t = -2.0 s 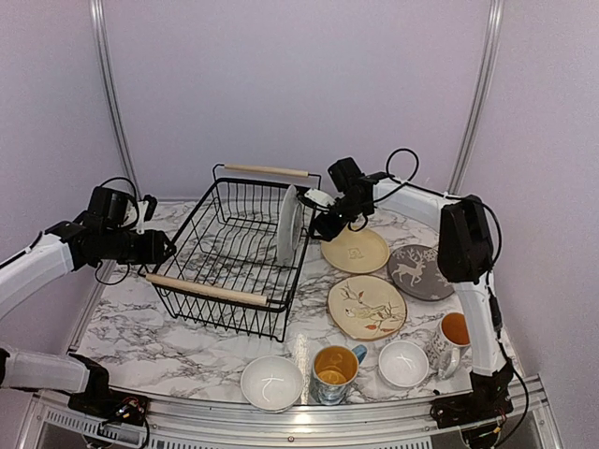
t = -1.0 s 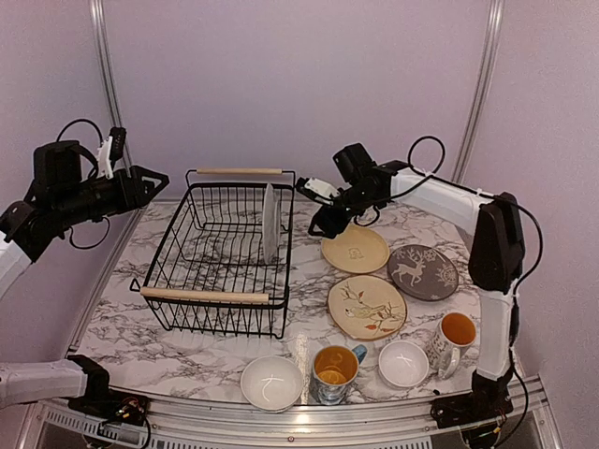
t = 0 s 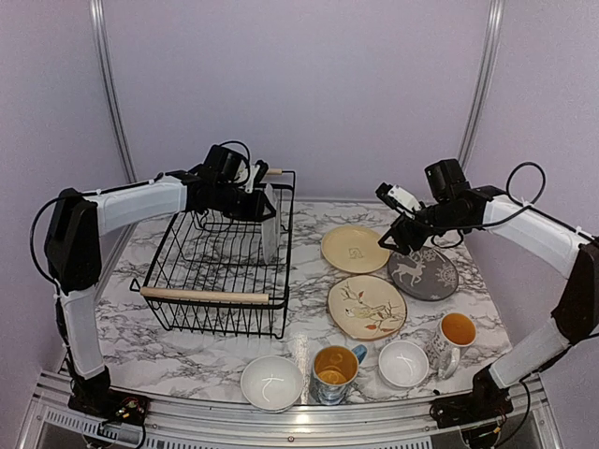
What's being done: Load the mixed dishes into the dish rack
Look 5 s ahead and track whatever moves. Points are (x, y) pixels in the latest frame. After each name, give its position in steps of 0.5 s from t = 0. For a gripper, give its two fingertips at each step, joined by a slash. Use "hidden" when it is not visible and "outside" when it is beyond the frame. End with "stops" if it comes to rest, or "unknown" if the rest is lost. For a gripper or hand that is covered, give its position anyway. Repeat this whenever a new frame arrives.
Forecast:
black wire dish rack: (223, 255) (225, 252) (225, 252) (225, 252) (225, 252) (228, 249) stops
teal and red plate with white underside: (271, 224) (272, 219) (271, 219) (275, 214) (278, 214) (282, 214) (285, 213) (285, 215) (275, 224) (258, 240) (257, 240)
robot's left gripper: (267, 214)/(273, 214) (270, 211)/(273, 211) (269, 211)/(271, 211) (275, 203)/(277, 203) (274, 207)/(277, 207) (272, 214)/(274, 214) (280, 207)/(283, 207) (283, 204)/(295, 207) (261, 189)/(287, 195) (253, 186)/(278, 189) (208, 194)/(233, 193)

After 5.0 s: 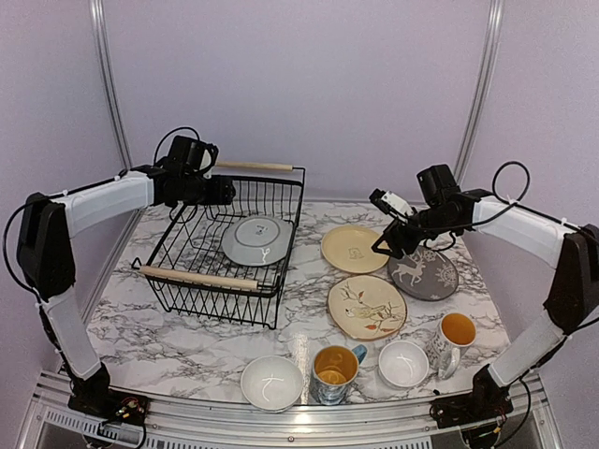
black wire dish rack: (227, 246) (227, 246) (235, 249) (250, 253) stops
teal and red plate with white underside: (257, 240) (257, 240) (261, 242) (267, 245) (269, 246) (269, 246) (269, 246) (268, 245) (268, 241) (267, 233) (264, 220)
robot's left gripper: (208, 194)/(233, 193) (164, 207)/(190, 206) (165, 240)/(180, 239) (179, 266)/(195, 265) (192, 179)/(212, 172) (235, 212)/(258, 208) (190, 180)/(214, 171) (173, 194)/(197, 183) (175, 200)/(198, 189) (180, 203)/(202, 192) (182, 205)/(204, 193)
robot's right gripper: (374, 248)/(385, 234) (342, 249)/(352, 234) (320, 242)/(331, 230) (319, 240)/(330, 229) (330, 231)/(343, 217) (291, 218)/(302, 193) (277, 267)/(277, 238) (284, 274)/(280, 246) (286, 263)/(284, 245) (288, 235)/(288, 229) (290, 213)/(290, 212)

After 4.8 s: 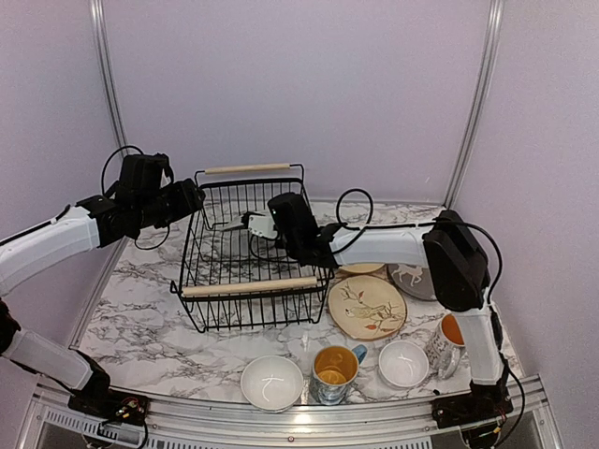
teal and red plate with white underside: (262, 224) (269, 209) (272, 213) (268, 225) (266, 224) (274, 232) (282, 205) (285, 208) (290, 193) (293, 198) (293, 202)
robot's left gripper: (181, 206)/(203, 194) (196, 200)/(215, 186) (235, 192)/(245, 170) (254, 194)/(261, 174) (257, 203)/(262, 193) (258, 209)/(259, 208) (273, 176)/(275, 175) (284, 190)/(286, 190) (288, 177)/(290, 176) (291, 189)/(292, 189) (295, 190)/(297, 190)
robot's right gripper: (288, 215)/(289, 214) (299, 194)/(300, 193) (298, 192)/(298, 191) (286, 203)/(287, 203) (275, 211)/(276, 210) (256, 243)/(263, 227) (352, 172)/(365, 166) (340, 218)/(351, 214) (323, 226)/(333, 221) (333, 226)/(344, 220) (332, 234)/(341, 228)

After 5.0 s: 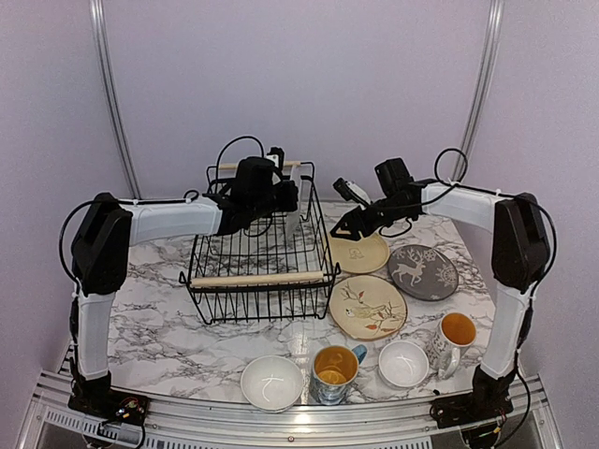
teal and red plate with white underside: (293, 202) (298, 200) (293, 194) (292, 196) (296, 208) (301, 211) stops
robot's left gripper: (295, 190)/(297, 190) (300, 190)/(302, 190) (293, 178)/(295, 178) (286, 181)/(288, 180) (291, 195)/(293, 194) (290, 180)/(302, 178) (287, 181)/(304, 178) (273, 172)/(296, 168) (264, 150)/(287, 148) (276, 198)/(300, 204) (277, 196)/(301, 202)
robot's right gripper: (332, 234)/(341, 228) (327, 240)/(335, 233) (327, 240)/(335, 233) (327, 240)/(335, 233) (325, 245)/(334, 238) (325, 248)/(333, 240) (324, 249)/(332, 242) (338, 241)/(348, 234) (412, 229)/(425, 226) (449, 257)/(464, 257) (442, 267)/(456, 269)

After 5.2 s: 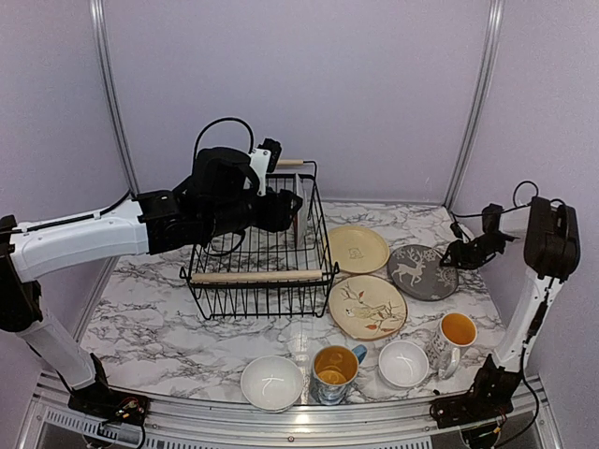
grey reindeer plate: (423, 272) (420, 274) (420, 268) (421, 256) (421, 242) (421, 244) (417, 247) (414, 250) (418, 249) (413, 183) (307, 150)
robot's left gripper: (277, 197)/(301, 203) (295, 199)/(318, 207) (355, 214)/(375, 233) (399, 243)/(412, 270) (407, 255)/(418, 282) (412, 257)/(417, 286) (411, 277)/(410, 301) (409, 277)/(409, 279) (416, 275)/(416, 278) (418, 206)/(421, 211) (291, 136)/(295, 137)
robot's right gripper: (440, 264)/(452, 267) (442, 267)/(447, 269) (447, 254)/(448, 255) (451, 246)/(451, 246) (455, 231)/(455, 231) (453, 238)/(453, 238) (451, 238)/(451, 239) (447, 242)/(447, 242) (458, 222)/(459, 232) (459, 224)/(463, 232) (460, 255)/(471, 256)

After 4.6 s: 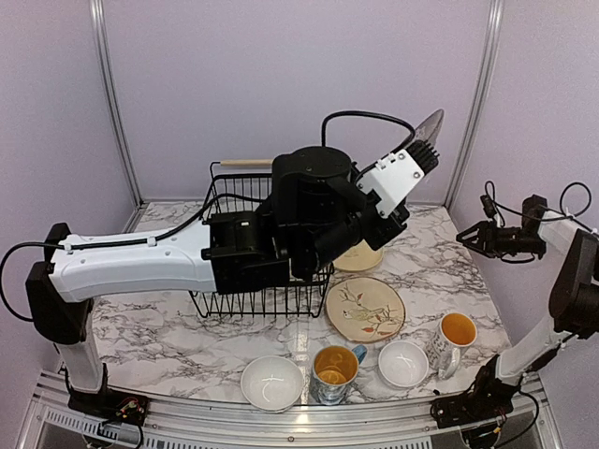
grey reindeer plate: (410, 155) (266, 148) (273, 185) (276, 193) (278, 202) (283, 202) (286, 203) (293, 209) stops
robot's left gripper: (400, 178)/(404, 182) (267, 146)/(271, 146) (271, 179)/(274, 178) (275, 189)/(278, 188) (276, 196)/(279, 196) (282, 196)/(284, 196) (286, 196)/(289, 195) (286, 181)/(296, 180) (280, 169)/(296, 167) (258, 131)/(279, 130) (287, 180)/(309, 191)
robot's right gripper: (458, 238)/(464, 243) (462, 252)/(474, 252) (462, 253)/(475, 253) (461, 255)/(473, 256) (460, 258)/(472, 259) (457, 264)/(469, 265) (456, 266)/(468, 268) (456, 267)/(467, 268) (455, 267)/(467, 269) (456, 263)/(468, 265) (456, 238)/(468, 236)

